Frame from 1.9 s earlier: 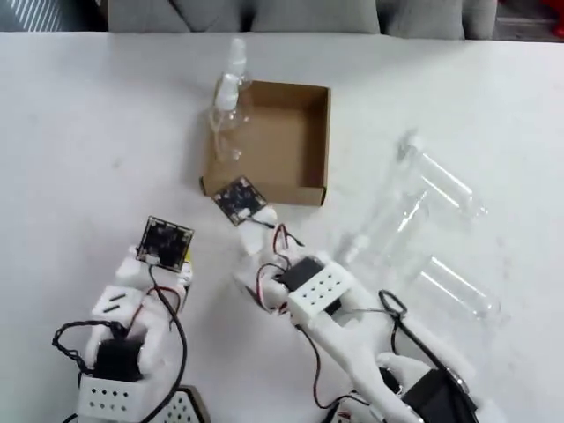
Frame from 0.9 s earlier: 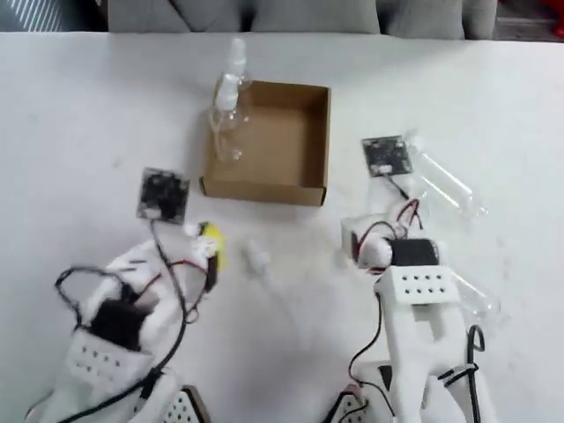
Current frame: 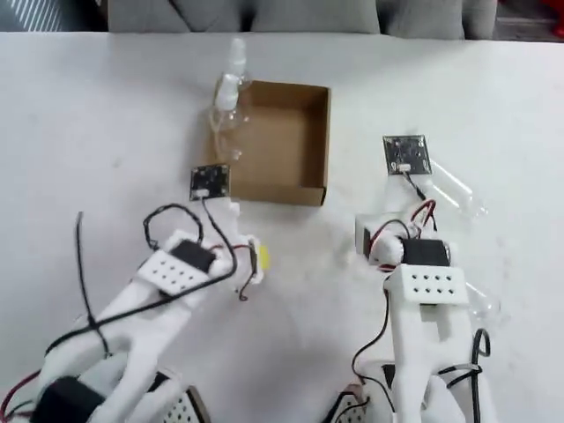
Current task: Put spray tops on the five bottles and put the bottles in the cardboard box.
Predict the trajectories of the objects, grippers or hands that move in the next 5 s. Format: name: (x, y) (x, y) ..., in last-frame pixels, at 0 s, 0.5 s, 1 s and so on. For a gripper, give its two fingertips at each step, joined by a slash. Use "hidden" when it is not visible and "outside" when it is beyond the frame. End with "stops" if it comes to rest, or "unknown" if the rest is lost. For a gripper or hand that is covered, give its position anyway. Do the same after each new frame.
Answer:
white spray top with tube: (265, 275) (256, 276) (249, 278) (248, 280) (244, 285) (229, 291) stops
clear plastic bottle: (448, 185) (448, 185) (448, 185) (448, 185) (448, 185) (448, 185) (448, 185) (445, 172) (457, 173) (499, 187) (558, 207)
left gripper: (230, 258)/(264, 256) (235, 261)/(264, 256) (240, 263)/(263, 258) (242, 265)/(258, 264) (237, 268)/(253, 268) (222, 271)/(239, 271) stops
right gripper: (375, 238)/(403, 235) (375, 238)/(403, 235) (375, 238)/(403, 235) (380, 237)/(409, 235) (410, 227)/(442, 228) (443, 188)/(483, 187) (444, 182)/(479, 168) (437, 178)/(466, 159) (448, 182)/(477, 161) (490, 196)/(517, 175) (546, 216)/(562, 196)

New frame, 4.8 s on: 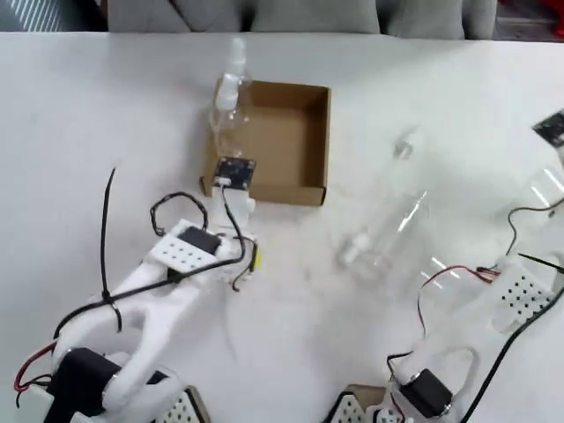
clear plastic bottle: (548, 203) (547, 230) (529, 268) (524, 302) (530, 313) (520, 305) (517, 294) (519, 283) (520, 271) (517, 256) (509, 238)
right gripper: (538, 213)/(562, 190) (537, 237)/(557, 217) (523, 273)/(549, 252) (519, 303)/(546, 280) (522, 315)/(548, 292) (535, 335)/(558, 314) (542, 332)/(562, 312) (546, 315)/(562, 294) (542, 292)/(562, 276) (524, 257)/(556, 255) (505, 218)/(544, 228)

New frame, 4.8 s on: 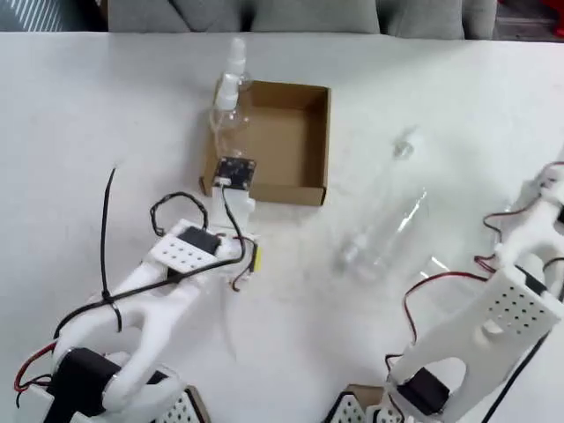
clear plastic bottle: (514, 243) (501, 229) (499, 229) (497, 230) (494, 231) (490, 231) (498, 219) (490, 216) (477, 216) (460, 206) (462, 181)
right gripper: (509, 231)/(548, 240) (498, 198)/(538, 211) (494, 199)/(534, 218) (486, 209)/(525, 228) (476, 219)/(515, 239) (470, 224)/(506, 241) (479, 210)/(515, 226) (469, 210)/(507, 223) (452, 215)/(494, 223) (429, 204)/(479, 207) (436, 160)/(489, 171)

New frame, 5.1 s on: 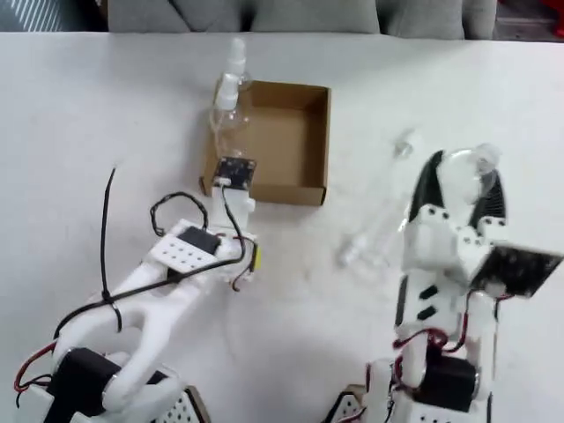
white spray top with tube: (226, 293) (218, 280) (204, 190) (165, 96) (200, 73) (250, 92) (260, 104) (256, 101) (262, 122) (267, 166) (268, 195)
clear plastic bottle: (464, 176) (373, 194) (304, 238) (283, 244) (277, 244) (272, 240) stops
left gripper: (219, 271)/(236, 271) (211, 260)/(230, 260) (191, 182)/(220, 185) (143, 80)/(188, 84) (179, 54)/(224, 60) (234, 75)/(274, 81) (246, 87)/(284, 94) (241, 84)/(279, 91) (248, 110)/(284, 116) (254, 158)/(286, 166) (255, 187)/(286, 196)
right gripper: (440, 151)/(493, 164) (344, 181)/(396, 181) (273, 234)/(317, 217) (254, 243)/(296, 223) (249, 244)/(289, 224) (243, 238)/(283, 219) stops

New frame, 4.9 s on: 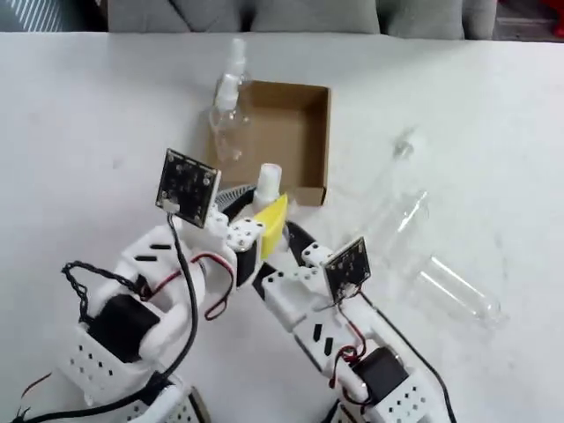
white spray top with tube: (268, 194) (267, 202) (266, 209) (265, 217) (267, 218) (269, 225) (284, 207) (285, 206) (289, 204) (351, 178) (372, 154)
clear plastic bottle: (270, 240) (269, 242) (268, 244) (267, 246) (268, 246) (266, 248) (281, 239) (281, 239) (285, 236) (334, 197) (341, 164)
left gripper: (256, 186)/(286, 194) (255, 193)/(286, 203) (254, 201)/(285, 211) (253, 208)/(285, 220) (256, 209)/(287, 220) (260, 213)/(288, 228) (267, 221)/(311, 258) (242, 203)/(297, 241) (187, 178)/(201, 183) (163, 204)/(169, 206) (167, 215)/(174, 216)
right gripper: (240, 235)/(280, 218) (239, 236)/(280, 219) (238, 238)/(279, 221) (237, 239)/(279, 222) (238, 239)/(279, 222) (237, 241)/(279, 224) (253, 230)/(297, 216) (253, 229)/(297, 216) (257, 226)/(301, 213) (306, 184)/(360, 182) (326, 145)/(367, 136)

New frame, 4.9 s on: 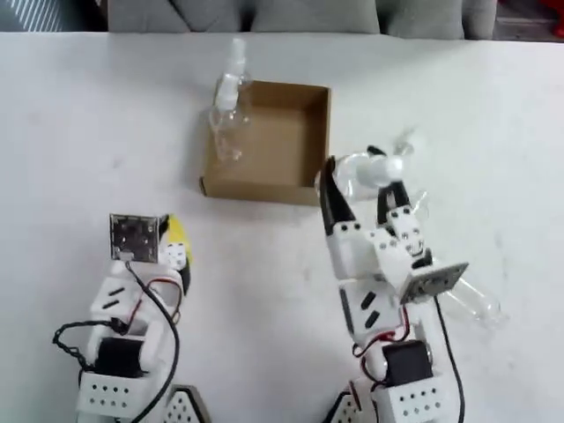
white spray top with tube: (378, 171) (346, 88) (328, 74) (323, 66) (320, 66) (315, 65) (319, 62) (327, 61) (327, 62) (318, 64) (324, 64)
clear plastic bottle: (345, 178) (328, 110) (316, 102) (314, 94) (312, 94) (308, 93) (309, 91) (312, 90) (312, 91) (309, 93) (314, 92)
right gripper: (331, 157)/(370, 146) (305, 97)/(356, 93) (295, 87)/(336, 83) (294, 78)/(330, 75) (294, 77)/(328, 73) (292, 76)/(324, 71) (293, 74)/(328, 69) (295, 76)/(336, 69) (295, 79)/(336, 73) (294, 80)/(332, 74) (299, 79)/(334, 74)

